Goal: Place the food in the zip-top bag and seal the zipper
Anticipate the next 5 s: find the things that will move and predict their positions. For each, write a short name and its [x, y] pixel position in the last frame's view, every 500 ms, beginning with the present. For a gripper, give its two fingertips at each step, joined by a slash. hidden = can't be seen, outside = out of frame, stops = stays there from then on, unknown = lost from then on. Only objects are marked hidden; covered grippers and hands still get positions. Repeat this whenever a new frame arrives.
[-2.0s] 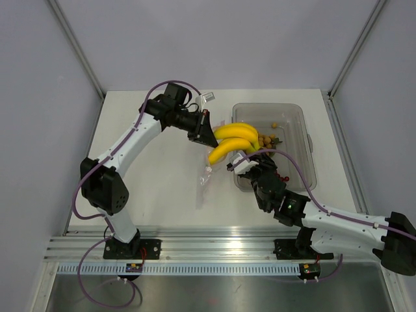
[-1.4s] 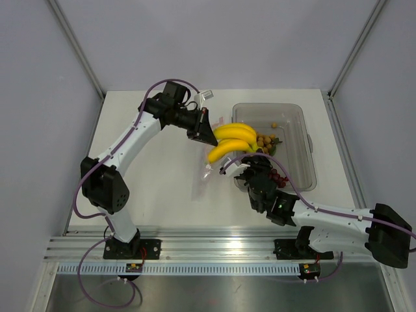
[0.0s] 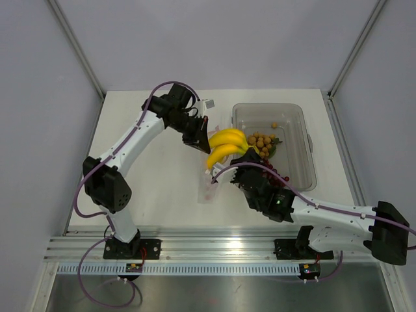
yellow banana bunch: [229, 146] [224, 148] [224, 148] [229, 141] [229, 142] [221, 162] [212, 162] [215, 158] [225, 148] [219, 143] [212, 139]
clear zip-top bag: [211, 162] [203, 163] [206, 162] [216, 156] [214, 154] [209, 171] [193, 169] [194, 164] [207, 155] [200, 151] [192, 144]
robot's left gripper: [210, 152]/[210, 152] [213, 148]/[213, 148] [215, 148]/[215, 148] [219, 140]/[219, 140] [220, 139]/[220, 139] [215, 153]/[215, 153] [214, 152]/[214, 152] [219, 147]/[219, 147] [227, 137]/[227, 137] [214, 130]/[229, 133] [195, 119]/[214, 124]
robot's right gripper: [248, 153]/[250, 148] [242, 154]/[243, 149] [244, 154]/[245, 148] [248, 144]/[248, 139] [246, 148]/[247, 143] [239, 160]/[240, 153] [230, 164]/[231, 158] [236, 158]/[239, 152] [243, 150]/[247, 145] [240, 148]/[245, 145] [235, 148]/[240, 146]

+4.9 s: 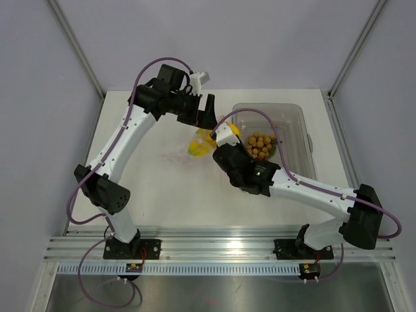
yellow banana bunch: [213, 140] [205, 137] [198, 136] [194, 138] [190, 135] [189, 135] [190, 135] [192, 135] [201, 140] [208, 142] [217, 141]
clear zip-top bag: [194, 146] [184, 138] [174, 135] [166, 136] [164, 134] [163, 134] [164, 134] [169, 135] [189, 141] [202, 143] [211, 145]
robot's left gripper: [199, 123]/[218, 127] [160, 110]/[180, 114] [182, 150]/[186, 151] [193, 157]/[204, 159] [182, 149]/[198, 149] [180, 142]/[194, 141] [181, 140]/[190, 140] [193, 140]/[193, 140] [217, 141]/[217, 141] [225, 146]/[225, 146] [239, 150]/[239, 150]
robot's right gripper: [235, 149]/[240, 146] [228, 144]/[234, 141] [220, 147]/[225, 146] [210, 150]/[216, 150] [209, 149]/[214, 149] [208, 149]/[213, 149] [210, 149]/[215, 149] [211, 150]/[216, 150] [215, 150]/[221, 150] [223, 152]/[228, 152] [239, 151]/[245, 151]

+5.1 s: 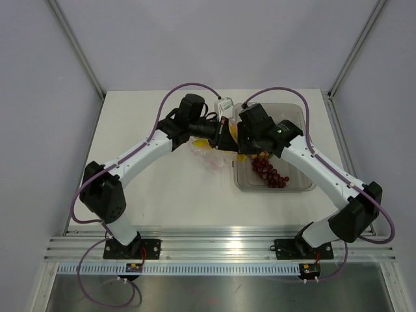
yellow banana bunch: [220, 140] [214, 157] [219, 157] [216, 159] [216, 159] [216, 145] [190, 159] [196, 158] [210, 151] [195, 140] [203, 157]
clear zip-top bag: [213, 145] [210, 161] [215, 159] [214, 163] [214, 163] [218, 148] [191, 162] [198, 160] [210, 153] [197, 141] [200, 159]
robot's left gripper: [240, 149]/[240, 149] [230, 143]/[230, 143] [228, 145]/[228, 145] [227, 145]/[227, 145] [226, 145]/[226, 145] [206, 138]/[206, 138] [201, 141]/[201, 141] [190, 144]/[190, 144] [195, 135]/[195, 135] [198, 119]/[198, 119] [201, 129]/[201, 129]
robot's right gripper: [238, 150]/[244, 150] [227, 142]/[240, 142] [232, 139]/[247, 140] [244, 146]/[256, 150] [241, 151]/[243, 151] [233, 135]/[233, 135] [218, 149]/[218, 149] [222, 148]/[222, 148] [219, 134]/[219, 134] [220, 132]/[220, 132] [214, 150]/[214, 150]

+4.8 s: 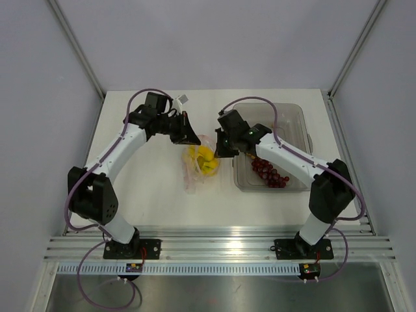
yellow banana bunch: [202, 160] [204, 151] [205, 159] [204, 159] [203, 150] [190, 138] [199, 159] [203, 157] [198, 154] [191, 155] [191, 155]
clear zip-top bag: [200, 162] [202, 154] [205, 159] [204, 158] [203, 149] [194, 137] [199, 157] [202, 156] [199, 151] stops
robot's left gripper: [201, 141]/[201, 141] [193, 128]/[204, 128] [179, 148]/[197, 148] [189, 161]/[189, 161] [189, 136]/[189, 136] [192, 129]/[192, 129] [193, 156]/[193, 156] [195, 133]/[195, 133] [197, 140]/[197, 140] [199, 140]/[199, 140] [201, 141]/[201, 141]
robot's right gripper: [216, 156]/[216, 156] [214, 144]/[214, 144] [214, 144]/[214, 144] [214, 144]/[214, 144] [217, 128]/[217, 128] [220, 139]/[220, 139] [220, 157]/[220, 157] [220, 136]/[220, 136] [222, 146]/[222, 146] [225, 136]/[242, 136] [260, 161]/[278, 163]

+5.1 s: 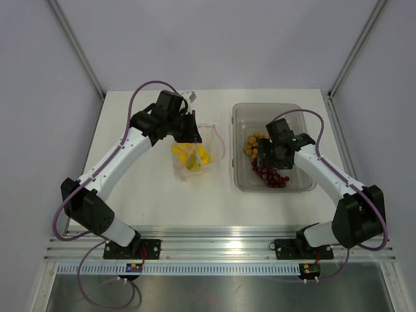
yellow banana bunch: [191, 155] [191, 155] [191, 155] [192, 155] [194, 154] [204, 152] [204, 152] [202, 152] [200, 153] [203, 152] [208, 147]
clear zip-top bag: [197, 151] [197, 151] [198, 151] [198, 151] [201, 151] [210, 149] [210, 150] [207, 153] [207, 153] [208, 153] [213, 149]
red grape bunch: [268, 174] [272, 175] [270, 174] [265, 165] [259, 134] [242, 111] [227, 131] [225, 142] [229, 142] [225, 151] [220, 154]
robot's left gripper: [201, 140]/[201, 140] [202, 141]/[202, 141] [205, 142]/[205, 142] [208, 143]/[208, 143] [213, 140]/[213, 140] [217, 136]/[217, 136] [219, 136]/[219, 136] [220, 135]/[220, 135] [220, 137]/[220, 137] stops
robot's right gripper: [260, 167]/[278, 168] [259, 175]/[278, 173] [264, 174]/[273, 172] [268, 162]/[269, 162] [265, 126]/[266, 126] [244, 105]/[245, 105] [230, 135]/[231, 135] [224, 147]/[225, 147] [233, 143]/[234, 143] [224, 154]/[225, 154] [219, 152]/[220, 152]

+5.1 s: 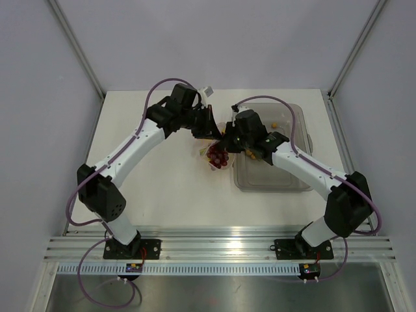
yellow banana bunch: [209, 146] [203, 154] [199, 159] [205, 156] [220, 141] [210, 150] [209, 155] [208, 158] stops
clear zip-top bag: [214, 148] [211, 152] [210, 157] [212, 152] [213, 133] [205, 142] [204, 146] [203, 150] stops
red grape bunch: [218, 155] [223, 153] [220, 158] [220, 154] [209, 133] [200, 141] [197, 145] [194, 149] stops
robot's left gripper: [222, 138]/[222, 138] [219, 137]/[219, 137] [218, 138]/[218, 138] [218, 139]/[218, 139] [192, 125]/[192, 125] [190, 132]/[190, 132] [189, 119]/[189, 119] [185, 141]/[197, 139] [189, 143]/[203, 142] [191, 148]/[206, 148] [199, 149]/[199, 149]
robot's right gripper: [219, 146]/[220, 146] [219, 138]/[229, 139] [230, 144]/[244, 146] [239, 158]/[239, 158] [222, 123]/[222, 123] [220, 129]/[220, 129] [221, 125]/[221, 125] [222, 147]/[222, 147] stops

